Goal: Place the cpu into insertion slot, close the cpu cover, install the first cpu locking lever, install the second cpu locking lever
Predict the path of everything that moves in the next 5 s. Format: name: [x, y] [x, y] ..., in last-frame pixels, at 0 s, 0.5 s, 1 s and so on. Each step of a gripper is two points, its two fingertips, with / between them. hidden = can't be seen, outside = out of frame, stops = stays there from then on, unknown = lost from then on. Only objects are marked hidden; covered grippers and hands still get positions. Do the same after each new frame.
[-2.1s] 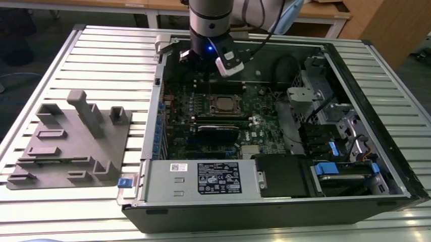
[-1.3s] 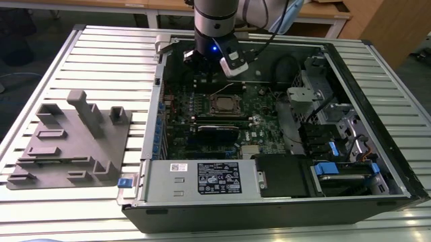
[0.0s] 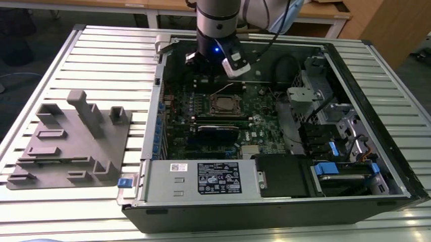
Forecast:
gripper: [212, 87]/[212, 87] [216, 87]/[215, 87] [220, 88]/[219, 88] stops

